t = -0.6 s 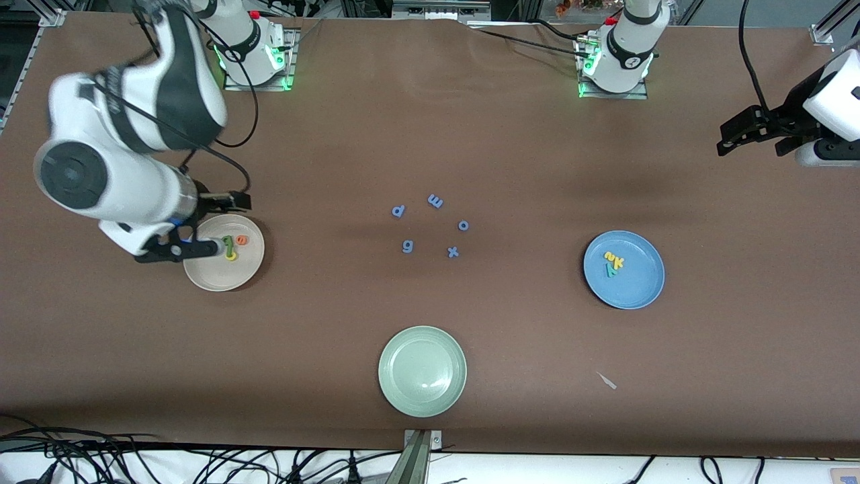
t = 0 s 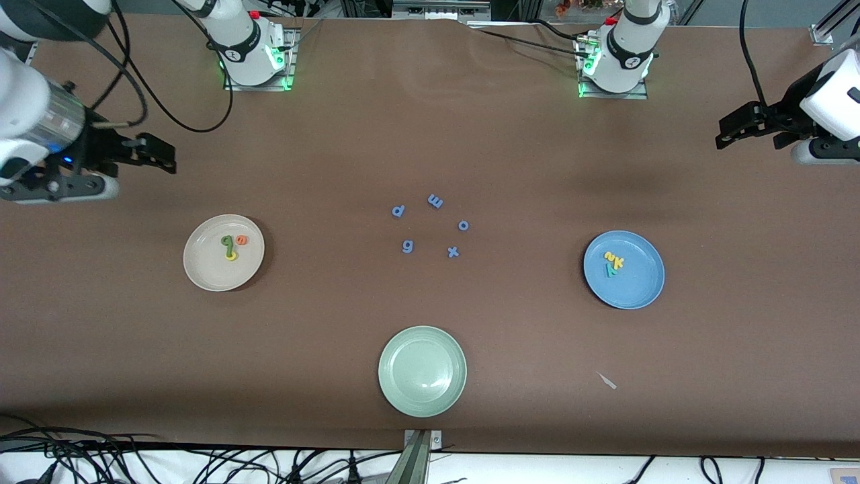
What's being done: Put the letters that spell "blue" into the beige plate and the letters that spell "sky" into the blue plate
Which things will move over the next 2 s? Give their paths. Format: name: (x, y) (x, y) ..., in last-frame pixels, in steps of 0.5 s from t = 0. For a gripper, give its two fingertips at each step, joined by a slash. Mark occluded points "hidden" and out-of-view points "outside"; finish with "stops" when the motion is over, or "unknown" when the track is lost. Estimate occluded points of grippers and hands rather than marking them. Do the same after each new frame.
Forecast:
robot's right gripper: (120, 172)/(173, 169) (95, 154)/(148, 153) (84, 154)/(135, 156) (74, 159)/(126, 161) (82, 162)/(133, 164)

